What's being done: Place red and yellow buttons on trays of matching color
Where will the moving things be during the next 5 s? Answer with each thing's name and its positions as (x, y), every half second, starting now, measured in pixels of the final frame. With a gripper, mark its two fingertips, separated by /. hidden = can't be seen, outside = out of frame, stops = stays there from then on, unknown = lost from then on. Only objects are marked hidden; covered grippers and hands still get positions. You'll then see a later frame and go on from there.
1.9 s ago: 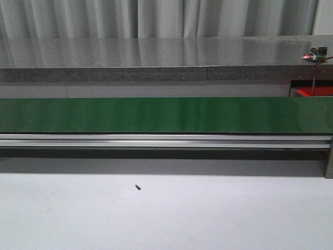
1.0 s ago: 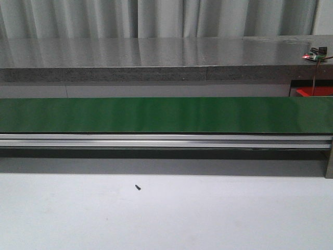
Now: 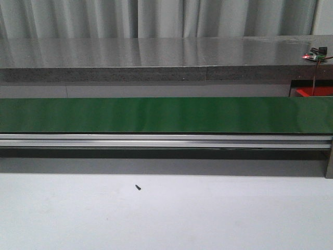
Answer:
red push button: hidden hidden hidden hidden hidden hidden hidden (3, 106) (11, 101) (18, 96) (28, 93)

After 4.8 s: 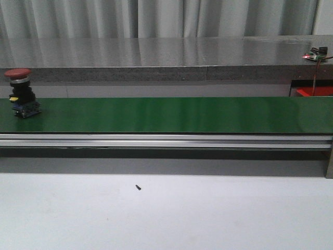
red push button: (22, 93) (36, 93) (49, 93) (63, 93) (77, 93) (91, 93) (105, 93) (119, 93) (134, 93) (149, 93) (164, 93)

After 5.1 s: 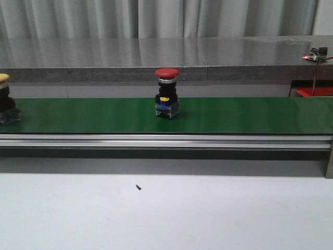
red push button: (168, 93) (181, 93) (193, 93) (206, 93) (220, 93) (233, 93) (246, 93) (257, 74) hidden hidden hidden
yellow push button: (5, 100) (15, 100) (26, 99) (39, 99) (53, 99) (68, 99) (83, 99) (99, 99) (117, 99) (131, 99) (145, 99)
robot's right gripper: outside outside outside (271, 37)/(310, 41) (217, 42)/(249, 47) (213, 72)/(244, 76) (231, 92)/(258, 92) (244, 76)/(265, 75) outside outside outside

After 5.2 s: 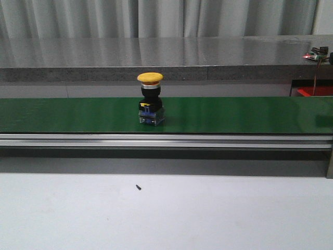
yellow push button: (151, 99) (165, 99) (180, 99) (194, 99) (208, 99) (222, 99) (236, 99) (251, 99) (266, 93) hidden hidden
robot's right gripper: outside outside outside outside outside (253, 16)/(294, 23) (242, 48)/(283, 54) (239, 81)/(278, 85) (255, 88)/(280, 90) (320, 23)/outside outside

